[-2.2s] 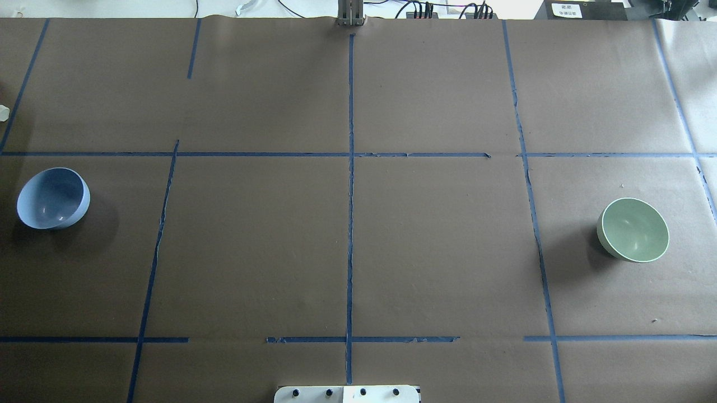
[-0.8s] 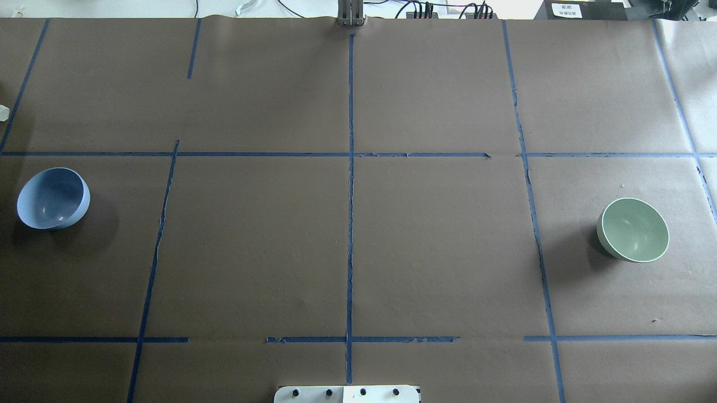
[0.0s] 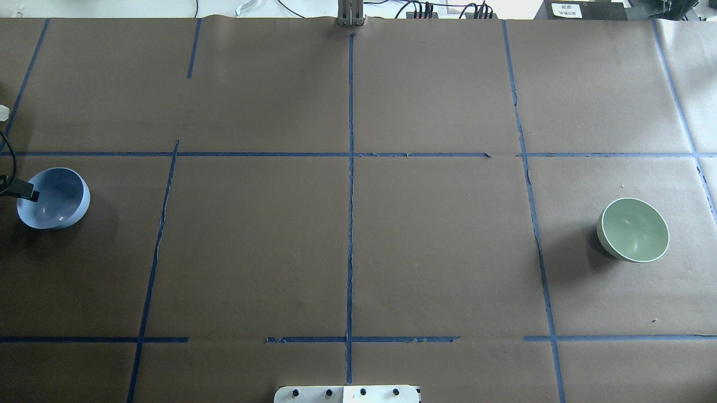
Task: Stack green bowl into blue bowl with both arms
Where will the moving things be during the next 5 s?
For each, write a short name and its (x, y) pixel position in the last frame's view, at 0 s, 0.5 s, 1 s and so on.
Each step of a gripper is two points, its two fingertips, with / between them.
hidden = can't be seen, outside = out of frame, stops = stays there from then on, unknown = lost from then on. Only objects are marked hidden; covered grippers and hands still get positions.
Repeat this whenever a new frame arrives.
blue bowl: (54, 198) (54, 198) (69, 186) (141, 160) (241, 168) (342, 212) (348, 223) stops
robot's left gripper: outside/(39, 201) (25, 195)/(51, 194) (50, 189)/(52, 189) (112, 166)/(114, 165) (225, 173)/(227, 173) (312, 221)/(314, 220) (320, 233)/(322, 233) (316, 231)/(327, 229) (233, 193)/(274, 192) (41, 129)/(84, 144) outside
robot's right gripper: outside outside outside outside outside outside outside outside outside outside (699, 173)/outside

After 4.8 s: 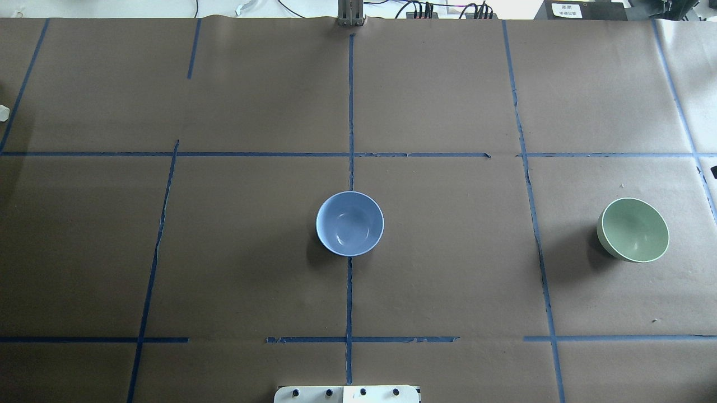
green bowl: (633, 229) (633, 229) (633, 229) (633, 229) (624, 225) (572, 193) (438, 181) (378, 192) (358, 215) (350, 222) (348, 222)
robot's right gripper: (712, 172)/outside (679, 188)/outside (648, 214)/(686, 214) (644, 226)/(674, 225) (652, 225)/(655, 225) (600, 197)/(602, 198) (465, 177)/(467, 178) (388, 218)/(390, 218) (384, 231)/(386, 232) (378, 232)/(380, 233) (377, 232)/(380, 232)

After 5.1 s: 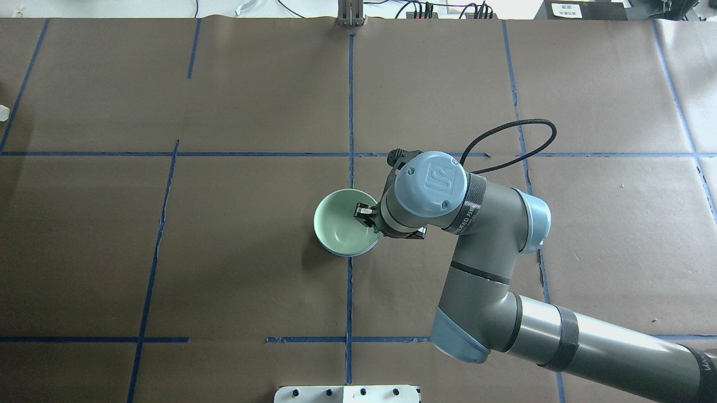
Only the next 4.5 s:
robot's right gripper: (376, 229)/(383, 231) (397, 186)/(434, 193) (538, 140)/(580, 136) (715, 164)/outside outside outside outside stops

